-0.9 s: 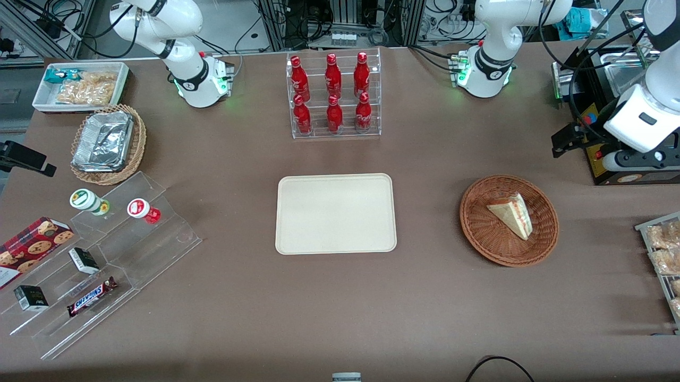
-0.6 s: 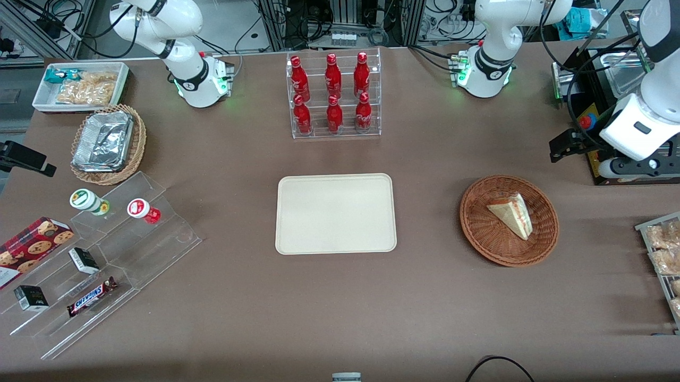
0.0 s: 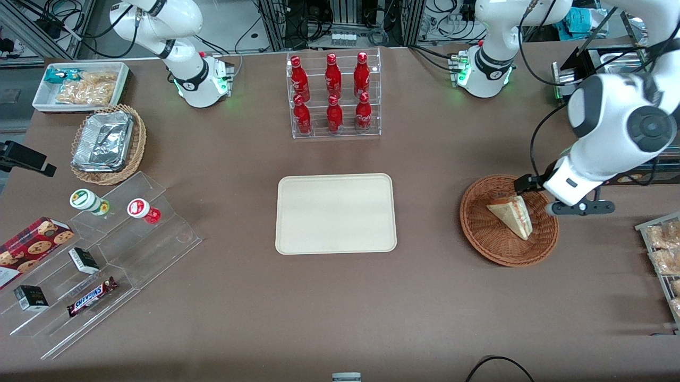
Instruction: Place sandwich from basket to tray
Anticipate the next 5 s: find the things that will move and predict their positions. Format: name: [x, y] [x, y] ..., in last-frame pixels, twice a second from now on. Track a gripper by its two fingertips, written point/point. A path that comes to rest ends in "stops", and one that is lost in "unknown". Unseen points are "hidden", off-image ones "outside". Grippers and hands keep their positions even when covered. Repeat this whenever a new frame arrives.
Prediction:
triangular sandwich: [512, 214] [512, 214] [512, 214] [512, 214] [488, 212] [415, 215] [363, 215] [341, 212] [338, 209] stops
gripper: [519, 192]/[554, 191] [513, 210]/[538, 196] [505, 218]/[521, 197] [507, 208]/[513, 201] [485, 201]/[490, 199] [415, 198]/[420, 198] [356, 201]/[360, 200] [335, 194]/[340, 194] [324, 196]/[345, 193] [360, 198]/[389, 188] [417, 205]/[448, 195]

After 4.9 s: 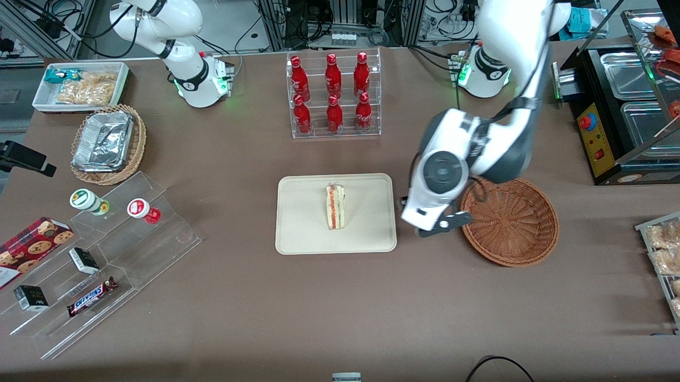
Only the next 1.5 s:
gripper: [410, 205]/[441, 195] [459, 184]/[494, 178] [514, 157]/[552, 156] [560, 154]/[603, 153]

